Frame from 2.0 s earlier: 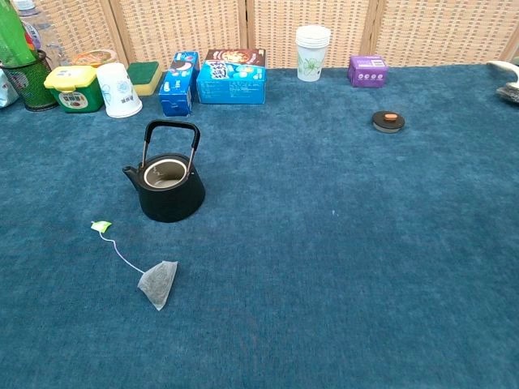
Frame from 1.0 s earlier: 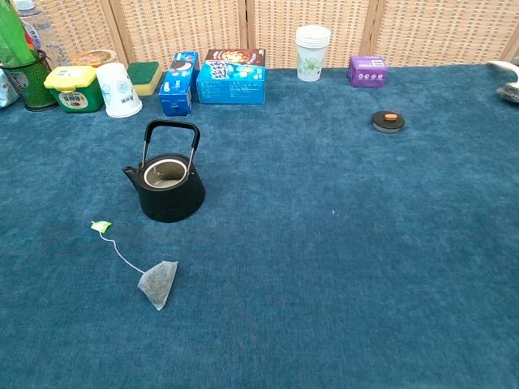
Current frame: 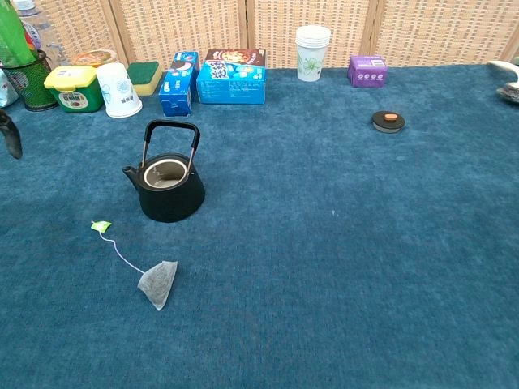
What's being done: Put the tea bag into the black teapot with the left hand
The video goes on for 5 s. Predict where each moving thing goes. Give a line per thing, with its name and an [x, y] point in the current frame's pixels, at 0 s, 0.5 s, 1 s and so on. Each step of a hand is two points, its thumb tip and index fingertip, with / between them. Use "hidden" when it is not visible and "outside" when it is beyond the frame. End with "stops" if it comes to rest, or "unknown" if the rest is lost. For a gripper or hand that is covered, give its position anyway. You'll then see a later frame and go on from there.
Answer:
left robot hand: [0, 172]/[19, 158] [37, 188]/[53, 176] [65, 205]/[78, 194] [79, 221]/[91, 211] [88, 226]/[98, 218] [94, 228]/[102, 221] [97, 229]/[104, 222] [100, 229]/[105, 224] [102, 228]/[105, 224] stops

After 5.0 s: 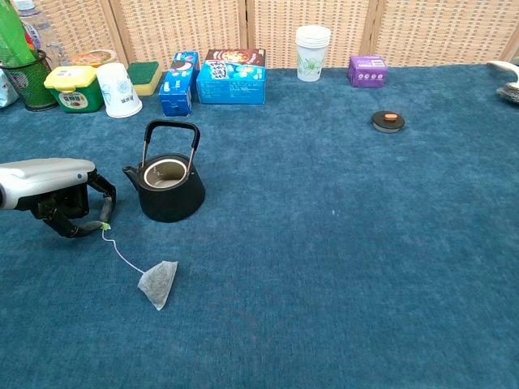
tea bag with string and green tag: [157, 282] [157, 282] [161, 260] [142, 206] [178, 153] [140, 165] [167, 159] stops
left robot hand: [103, 224]/[105, 223] [104, 201]/[106, 199] [110, 148]/[113, 146] [119, 89]/[122, 83] [125, 28]/[127, 22] [120, 32]/[122, 27] [120, 49]/[122, 45] [108, 79]/[109, 74] [75, 119]/[78, 116] [59, 172]/[65, 165] [58, 196]/[78, 177]

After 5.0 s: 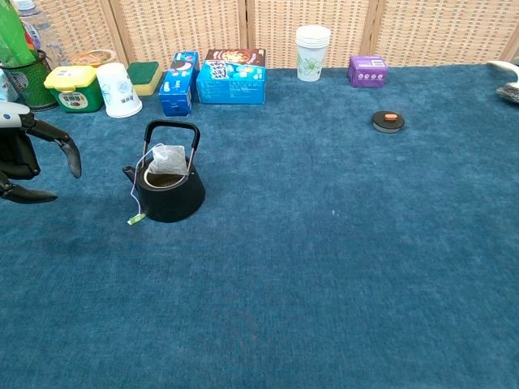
tea bag with string and green tag: [167, 162] [167, 162] [167, 162] [167, 162] [161, 177] stops
left robot hand: [58, 196]/[78, 177] [62, 160]/[101, 153] [83, 132]/[138, 130] [105, 144]/[157, 143] [119, 158]/[167, 155] [114, 174]/[164, 174] [118, 179]/[166, 177] [112, 159]/[163, 155] [82, 153]/[135, 140] [38, 128]/[84, 86] outside

